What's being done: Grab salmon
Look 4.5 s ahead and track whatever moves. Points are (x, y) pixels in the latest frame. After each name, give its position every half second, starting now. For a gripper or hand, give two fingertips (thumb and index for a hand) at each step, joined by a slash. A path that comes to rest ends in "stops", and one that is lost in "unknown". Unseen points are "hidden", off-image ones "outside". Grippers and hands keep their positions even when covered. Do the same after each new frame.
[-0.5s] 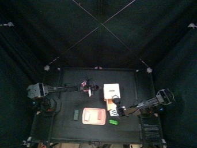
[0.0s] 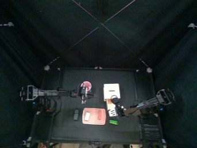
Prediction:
right robot hand: (111, 105)/(109, 111) (107, 106)/(105, 113) (103, 107)/(101, 114) (99, 108)/(97, 116) (97, 108)/(96, 117) stops
robot's left gripper: (96, 96)/(96, 98) (89, 97)/(89, 100) (78, 99)/(78, 101) stops
robot's right gripper: (107, 112)/(112, 110) (102, 113)/(107, 111) (99, 115)/(105, 112) (98, 115)/(104, 113) (97, 117)/(102, 115) (96, 117)/(102, 115) (96, 117)/(102, 115) (96, 117)/(102, 115) (97, 117)/(101, 115) (97, 116)/(101, 114)

